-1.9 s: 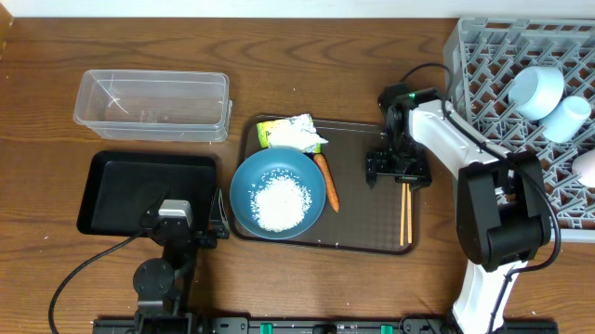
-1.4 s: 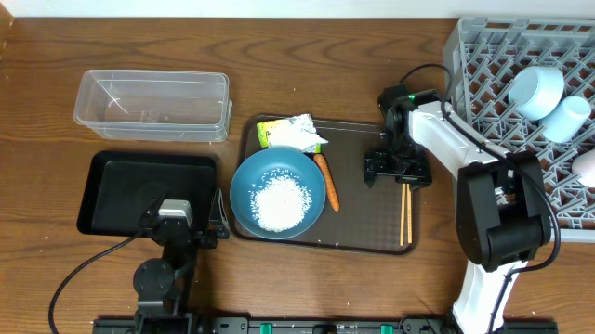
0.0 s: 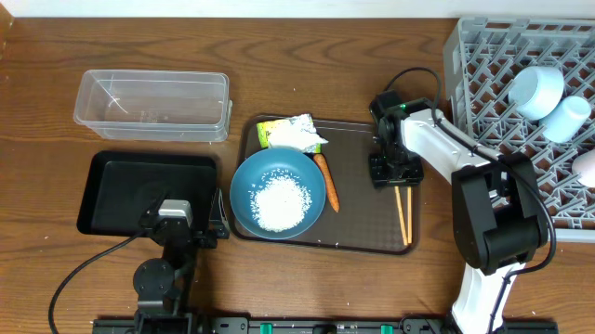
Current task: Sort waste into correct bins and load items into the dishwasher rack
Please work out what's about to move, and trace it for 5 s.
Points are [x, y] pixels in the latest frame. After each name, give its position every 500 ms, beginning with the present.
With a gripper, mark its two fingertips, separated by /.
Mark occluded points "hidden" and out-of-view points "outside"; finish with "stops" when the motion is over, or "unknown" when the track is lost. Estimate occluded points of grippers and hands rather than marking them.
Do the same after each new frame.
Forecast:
wooden chopstick: [398, 193] [396, 179] [436, 112] [481, 69] [486, 80] [473, 103] stops
wooden chopstick: [409, 191] [409, 191] [409, 191] [409, 191] [409, 191] [409, 191] [409, 191] [409, 191] [407, 191] [404, 190] [408, 164]
robot's right gripper: [381, 188]/[397, 187] [392, 186]/[392, 186] [426, 92]/[426, 92] [495, 62]/[495, 62] [488, 77]/[491, 77] [471, 89]/[494, 93] [394, 116]/[435, 120] [376, 160]/[419, 163] [375, 171]/[413, 175] [383, 174]/[408, 176] [392, 181]/[392, 181]

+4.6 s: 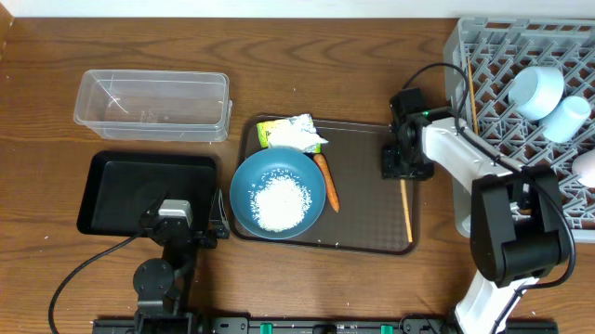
wooden chopstick: [403, 190] [409, 158] [479, 99] [502, 93] hidden hidden hidden hidden hidden hidden hidden
robot's right gripper: [388, 175]/[404, 176] [392, 173]/[392, 173] [494, 67]/[494, 67] [511, 77]/[511, 77] [483, 83]/[502, 86] [429, 91]/[455, 96] [340, 116]/[380, 111] [321, 129]/[364, 120] [323, 142]/[365, 134] [363, 99]/[408, 99] [445, 92]/[493, 101]

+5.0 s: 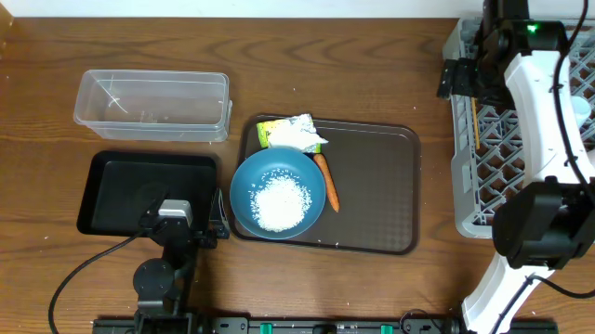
robot's left gripper: [171, 188]/[220, 191] [183, 187]/[230, 194] [217, 187]/[254, 206] [230, 175]/[266, 186] [258, 179]/[294, 182] [283, 175]/[325, 186] [296, 198]/[337, 216] [292, 200]/[331, 219] [295, 203]/[327, 220] [302, 209]/[328, 224] [308, 212]/[321, 220]

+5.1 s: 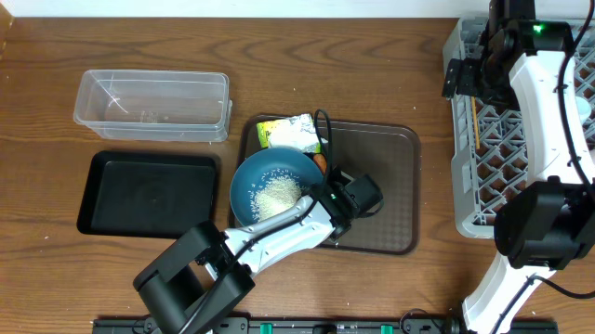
blue bowl: [278, 193] [274, 191] [272, 189] [254, 176] [220, 160] [188, 160] [174, 159] [174, 159] [170, 163] [167, 166] [165, 169]
white rice: [280, 202] [277, 200] [275, 197] [260, 182] [225, 171] [196, 176] [180, 180] [173, 184] [164, 196] [161, 199] [159, 202]
robot's left gripper: [309, 212]/[320, 218] [313, 215]/[315, 215] [315, 211]/[316, 211] [305, 199]/[306, 199] [265, 167]/[266, 167] [230, 151]/[231, 151] [211, 140]/[212, 140] [195, 136]/[196, 136] [168, 140]/[168, 139] [140, 142]/[140, 142] [148, 146]/[148, 145]

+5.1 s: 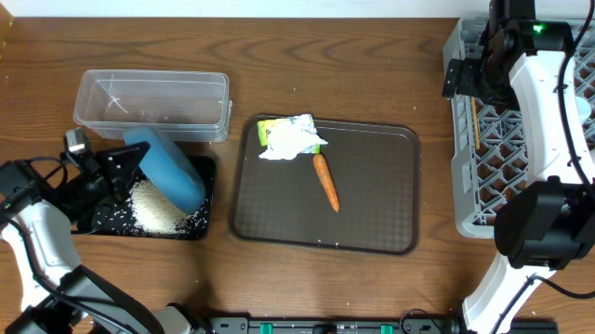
blue bowl: [165, 170] [156, 173] [158, 177] [187, 182] [222, 186] [257, 190] [268, 193] [272, 193] stops
robot's left gripper: [146, 146]/[146, 146] [134, 152]/[134, 151] [131, 151]/[130, 150] [156, 152]/[156, 151] [222, 178]/[223, 178] [299, 206]/[300, 206] [317, 210]/[319, 211] [312, 210]/[321, 214] [252, 178]/[275, 180] [152, 202]/[187, 182] [122, 230]/[157, 193]
robot's right gripper: [450, 92]/[498, 101] [450, 92]/[498, 101] [450, 92]/[498, 101] [450, 92]/[498, 101] [450, 92]/[498, 101] [450, 92]/[498, 102] [450, 92]/[498, 102] [450, 92]/[498, 102] [450, 92]/[498, 101] [425, 93]/[468, 108] [347, 103]/[389, 107]

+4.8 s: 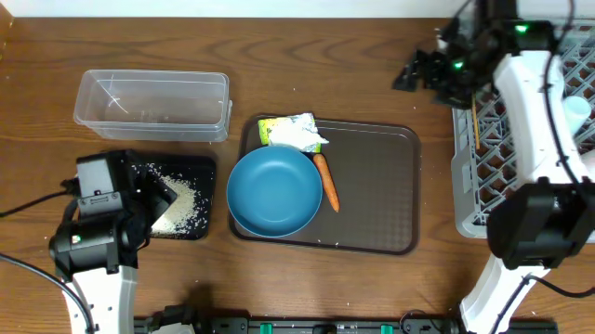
orange carrot: [326, 182] [326, 182] [326, 182] [332, 181] [340, 181] [350, 180] [353, 181] stops
robot's left gripper: [122, 226]/[157, 189] [124, 232]/[159, 195] [125, 235]/[161, 198] [125, 235]/[161, 198] [125, 235]/[161, 198] [129, 234]/[165, 197] [184, 206]/[225, 188] [288, 192]/[329, 206] [305, 173]/[345, 195] [328, 166]/[365, 188] [339, 181]/[372, 202]
robot's right gripper: [386, 86]/[424, 99] [305, 122]/[346, 118] [308, 153]/[341, 151] [314, 166]/[347, 163] [330, 174]/[356, 171] [343, 172]/[370, 171] [334, 145]/[378, 146] [406, 102]/[450, 118] [430, 98]/[473, 118] stops

